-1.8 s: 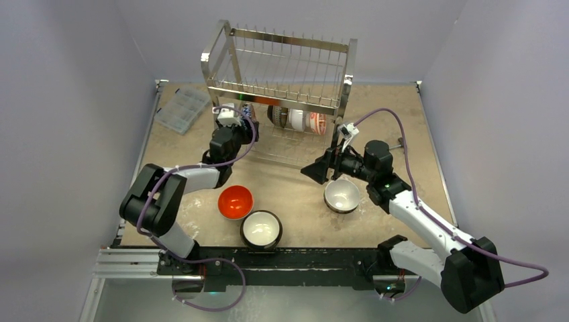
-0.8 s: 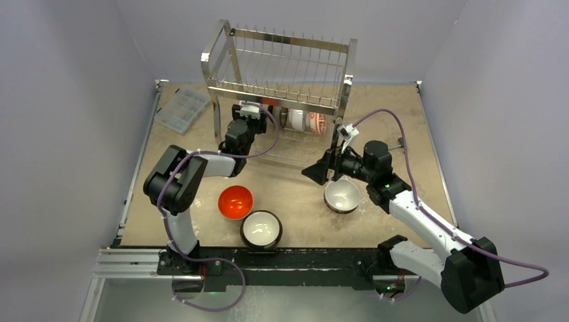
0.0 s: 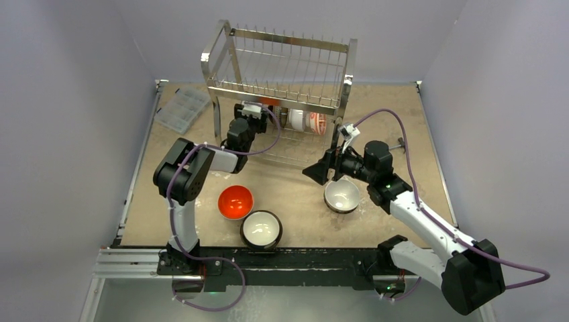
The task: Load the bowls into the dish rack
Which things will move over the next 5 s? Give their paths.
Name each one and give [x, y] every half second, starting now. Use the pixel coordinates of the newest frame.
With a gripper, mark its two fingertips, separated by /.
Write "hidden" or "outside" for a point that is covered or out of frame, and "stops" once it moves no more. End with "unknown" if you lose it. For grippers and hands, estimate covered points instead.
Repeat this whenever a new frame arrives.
beige bowl with white inside: [342, 195] [342, 195] [342, 195] [342, 195] [342, 195] [342, 195] [342, 195] [342, 195] [341, 195] [336, 193] [316, 197]
pink bowl with black floral inside: [341, 197] [341, 197] [341, 197] [341, 197] [341, 197] [341, 197] [341, 197] [341, 197] [341, 197] [335, 196] [315, 200]
robot's left gripper: [248, 108]/[264, 112] [248, 108]/[264, 112] [243, 106]/[265, 111] [238, 111]/[263, 118] [249, 141]/[271, 153] [226, 171]/[248, 169] [230, 194]/[252, 187] [253, 180]/[269, 175] [255, 179]/[270, 174] [256, 180]/[272, 175] [261, 181]/[277, 176]
robot's right gripper: [303, 170]/[318, 161] [303, 170]/[318, 161] [303, 170]/[318, 161] [303, 170]/[318, 161] [303, 170]/[316, 161] [305, 175]/[319, 166] [319, 179]/[338, 177] [337, 173]/[358, 183] [325, 183]/[344, 189] [308, 196]/[323, 194] [290, 210]/[300, 203]

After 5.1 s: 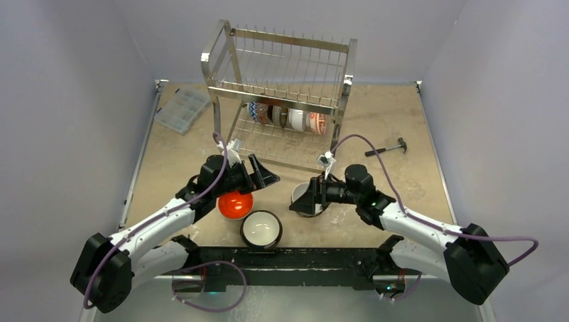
beige bowl with white inside: [309, 198] [309, 198] [311, 201] [313, 203] [309, 191] [306, 179] [313, 184] [311, 185] stops
robot's left gripper: [263, 183]/[278, 178] [281, 188]/[296, 187] [299, 198]/[302, 199] [297, 198]/[298, 199] [295, 186]/[296, 186] [291, 175]/[293, 175] [284, 169]/[305, 170] [282, 164]/[302, 162] [290, 165]/[305, 165] [293, 171]/[306, 173] [292, 182]/[306, 185]
robot's right gripper: [290, 206]/[299, 199] [301, 186]/[317, 181] [312, 186]/[331, 186] [312, 186]/[332, 187] [310, 186]/[328, 184] [312, 180]/[318, 180] [317, 182]/[319, 181] [313, 182]/[315, 182] [308, 184]/[309, 183] stops

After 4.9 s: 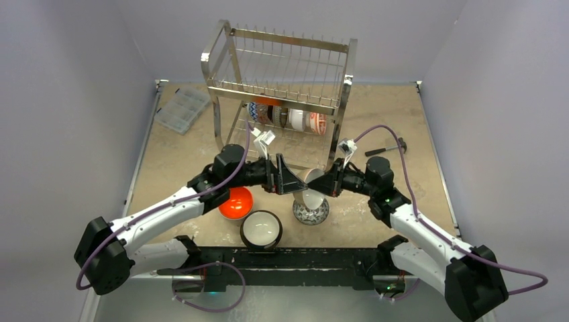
beige bowl with white inside: [309, 189] [311, 186] [311, 186] [304, 187] [299, 182] [297, 178] [292, 175] [287, 172] [290, 164] [298, 159] [303, 158]
robot's left gripper: [294, 182]/[307, 186] [299, 186]/[312, 191] [302, 186]/[313, 189] [294, 189]/[305, 188] [287, 185]/[298, 183] [287, 183]/[298, 181] [281, 177]/[293, 178] [272, 173]/[286, 176] [277, 161]/[292, 164] [285, 154]/[300, 158] [292, 154]/[307, 161]
robot's right gripper: [308, 183]/[308, 182] [309, 179]/[310, 179] [310, 180]/[311, 179] [307, 176]/[314, 171] [317, 161]/[333, 160] [320, 146]/[336, 145] [322, 155]/[323, 155] [317, 157]/[330, 153] [315, 158]/[334, 151] [316, 161]/[335, 155] [315, 163]/[333, 157]

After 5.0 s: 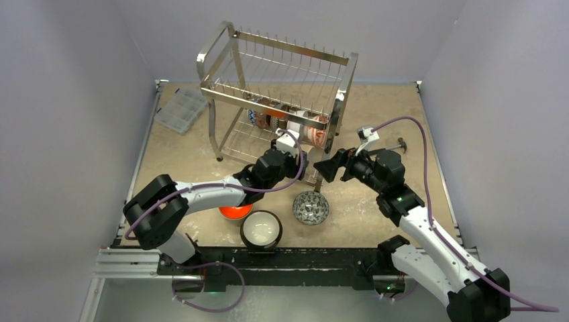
robot's left gripper: [291, 153]/[307, 161] [291, 150]/[307, 156] [294, 152]/[311, 157] [295, 152]/[311, 158] [298, 156]/[316, 164] [294, 152]/[317, 160] [282, 155]/[305, 162] [276, 182]/[297, 186] [288, 206]/[303, 209] [305, 213]/[306, 214] [299, 201]/[301, 201]
robot's right gripper: [315, 163]/[333, 157] [315, 163]/[333, 157] [316, 162]/[334, 156] [315, 162]/[333, 155] [315, 161]/[333, 155] [316, 161]/[332, 155] [322, 157]/[329, 156] [323, 146]/[327, 145] [321, 150]/[337, 147] [317, 186]/[331, 186] [312, 191]/[323, 189]

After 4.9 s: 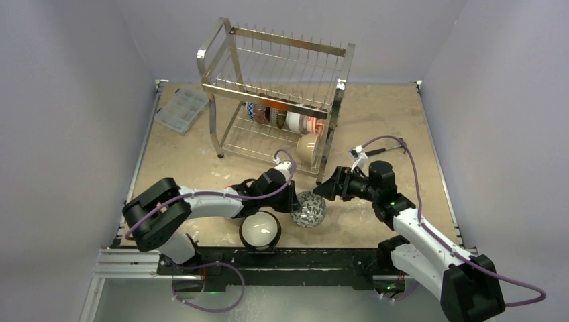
pink bowl with black floral inside: [308, 209] [311, 197] [315, 196] [317, 192] [317, 185] [317, 180] [317, 180] [317, 181] [316, 180] stops
robot's left gripper: [300, 207]/[301, 207] [301, 193]/[303, 193] [294, 185]/[313, 189] [292, 185]/[310, 187] [284, 169]/[297, 170] [290, 174]/[298, 181] [305, 178]/[312, 189] stops
robot's right gripper: [314, 189]/[326, 188] [314, 194]/[319, 193] [317, 193]/[319, 193] [318, 191]/[319, 191] [319, 178]/[320, 177] [316, 171]/[317, 170] stops

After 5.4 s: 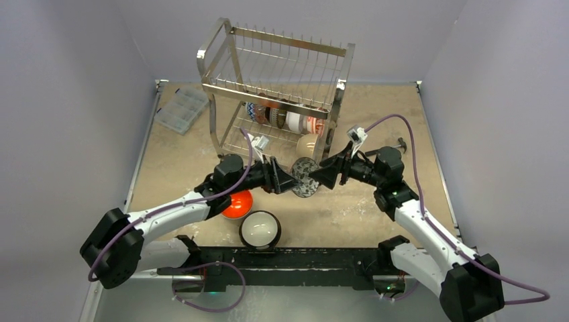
pink bowl with black floral inside: [304, 177] [290, 164] [275, 150] [265, 141] [269, 140] [276, 142] [281, 145] [284, 144] stops
robot's left gripper: [293, 179]/[301, 182] [280, 170]/[287, 169] [262, 154]/[274, 155] [255, 143]/[270, 145] [259, 140]/[274, 144] [267, 137]/[281, 142] [272, 144]/[287, 150] [275, 143]/[290, 149] [278, 144]/[293, 150] [269, 135]/[293, 141] [248, 159]/[271, 161]

